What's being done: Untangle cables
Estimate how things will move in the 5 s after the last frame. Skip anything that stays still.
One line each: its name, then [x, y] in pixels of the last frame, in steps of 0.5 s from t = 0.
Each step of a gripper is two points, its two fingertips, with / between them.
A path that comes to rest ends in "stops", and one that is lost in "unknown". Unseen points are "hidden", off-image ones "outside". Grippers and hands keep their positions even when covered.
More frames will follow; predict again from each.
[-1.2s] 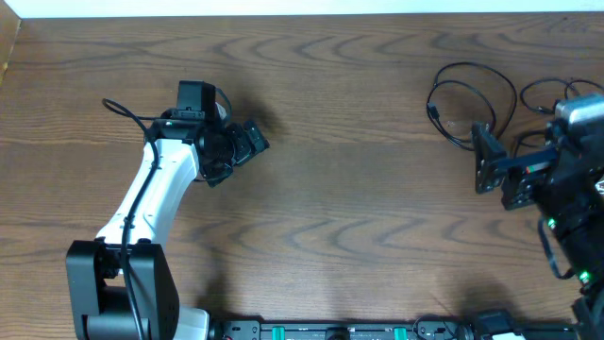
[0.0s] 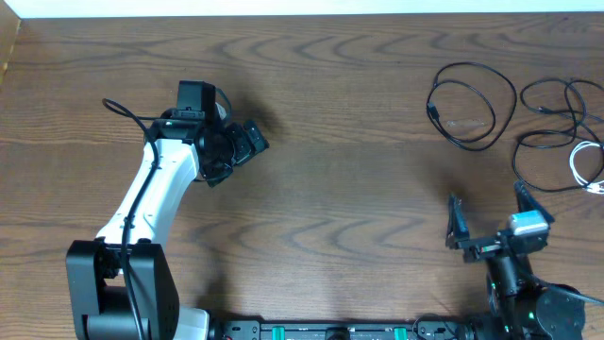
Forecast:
robot's left gripper: [233, 168]/[268, 144] [233, 168]/[268, 144] [233, 168]/[268, 144] [233, 168]/[268, 144] [233, 168]/[268, 144] [215, 166]/[252, 143] [203, 125]/[245, 116] [208, 180]/[248, 174] [205, 208]/[245, 203] [193, 206]/[238, 204] [181, 193]/[230, 194]
robot's right gripper: [451, 195]/[512, 183] [449, 182]/[510, 172] [436, 193]/[489, 185] stops

